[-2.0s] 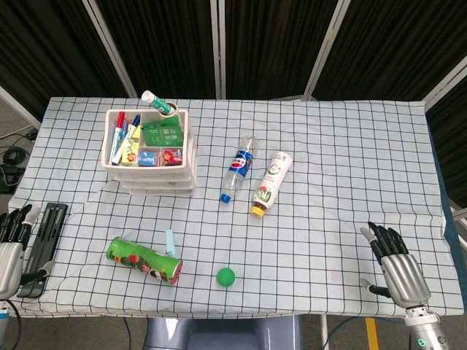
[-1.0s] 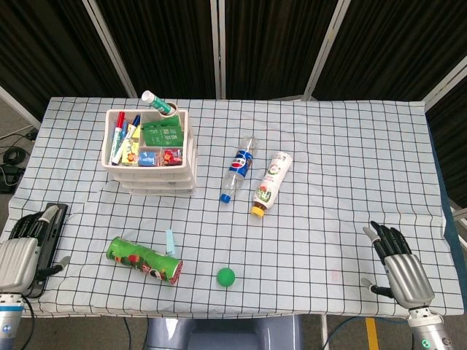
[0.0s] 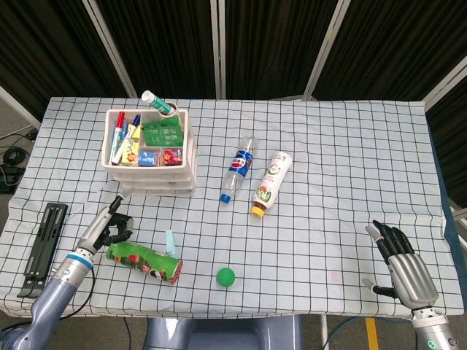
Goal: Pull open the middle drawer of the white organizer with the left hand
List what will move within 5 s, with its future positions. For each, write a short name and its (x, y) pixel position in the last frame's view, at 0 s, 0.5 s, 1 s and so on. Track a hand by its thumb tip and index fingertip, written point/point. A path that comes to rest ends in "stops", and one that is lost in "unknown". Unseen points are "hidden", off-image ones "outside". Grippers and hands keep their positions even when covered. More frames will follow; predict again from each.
clear plastic drawer: (154, 166) (154, 166) (155, 165) (156, 164) (158, 162) (158, 163) (160, 172) stops
left robot hand: (131, 221)/(132, 190) (143, 212)/(145, 181) (155, 206)/(156, 177) (161, 204)/(161, 175) (163, 203)/(164, 174) (166, 206)/(167, 176) (168, 213)/(170, 184) (167, 218)/(169, 189) (155, 222)/(155, 189) (136, 218)/(138, 184) (128, 211)/(134, 178)

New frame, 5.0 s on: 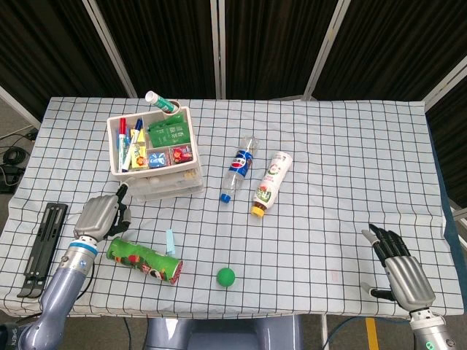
clear plastic drawer: (160, 174) (161, 175) (164, 185) (167, 194) (168, 198) stops
small white ball: (154, 181) (155, 187) (160, 199) (164, 209) (167, 212) stops
left robot hand: (128, 211)/(134, 178) (133, 212)/(142, 190) (137, 221)/(148, 203) (140, 230)/(153, 215) (143, 235)/(156, 221) (140, 236)/(155, 218) (137, 247)/(145, 208) (139, 226)/(152, 188) (146, 214)/(158, 191) (154, 212)/(165, 195) (157, 212)/(171, 197)
right robot hand: (361, 283)/(362, 230) (362, 283)/(363, 230) (361, 283)/(363, 230) (361, 284)/(363, 230) (361, 284)/(363, 231) (361, 284)/(362, 231) (361, 284)/(361, 231) (362, 282)/(363, 230) (367, 278)/(368, 226) (372, 275)/(374, 222) (374, 271)/(377, 219)

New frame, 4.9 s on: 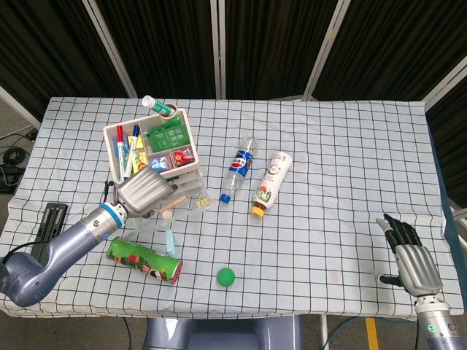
small white ball: (167, 214) (167, 214) (167, 214) (167, 214) (167, 214) hidden hidden hidden (125, 197) (83, 207) (89, 218)
left robot hand: (157, 211)/(171, 196) (156, 215)/(173, 201) (158, 218)/(174, 204) (160, 219)/(173, 208) (161, 219)/(171, 209) (163, 219)/(172, 209) (161, 217)/(171, 206) (153, 210)/(163, 198) (122, 204)/(131, 190) (82, 215)/(87, 200) (86, 226)/(88, 211)
right robot hand: (374, 271)/(377, 219) (375, 269)/(377, 218) (379, 266)/(384, 214) (381, 265)/(385, 213) (381, 265)/(386, 212) (382, 264)/(387, 212) (381, 264)/(386, 212) (380, 265)/(384, 214) (374, 269)/(378, 217) (369, 273)/(374, 219) (364, 276)/(368, 224)

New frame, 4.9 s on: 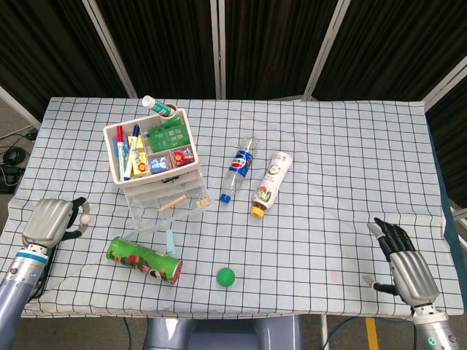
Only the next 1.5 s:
small white ball: (85, 219) (103, 216) (118, 214) (118, 217)
left robot hand: (85, 226)/(86, 212) (92, 226)/(94, 205) (95, 228)/(94, 198) (79, 237)/(72, 196)

